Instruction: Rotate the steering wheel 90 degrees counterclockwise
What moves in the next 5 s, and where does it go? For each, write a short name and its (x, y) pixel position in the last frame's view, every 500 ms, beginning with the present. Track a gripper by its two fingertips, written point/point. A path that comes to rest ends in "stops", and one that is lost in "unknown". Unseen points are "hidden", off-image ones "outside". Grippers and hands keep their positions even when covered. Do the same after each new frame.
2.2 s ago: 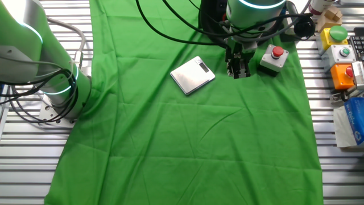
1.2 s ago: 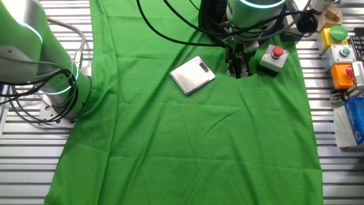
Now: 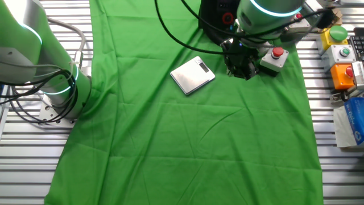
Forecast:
gripper: (231, 74)/(231, 74) (231, 74)/(231, 74) (231, 74)/(231, 74) (231, 71)/(231, 71) (231, 54)/(231, 54) (226, 40)/(226, 40) (227, 35)/(227, 35) (226, 35)/(226, 35) (226, 35)/(226, 35) (226, 35)/(226, 35) (222, 29)/(222, 29)

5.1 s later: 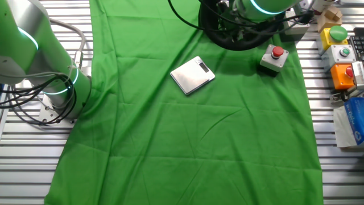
gripper: (221, 28)/(221, 28) (216, 25)/(216, 25) (214, 21)/(214, 21) (217, 17)/(217, 17) (216, 17)/(216, 17) (215, 17)/(215, 17) (218, 13)/(218, 13) (223, 10)/(223, 10) (236, 5)/(236, 5) outside outside

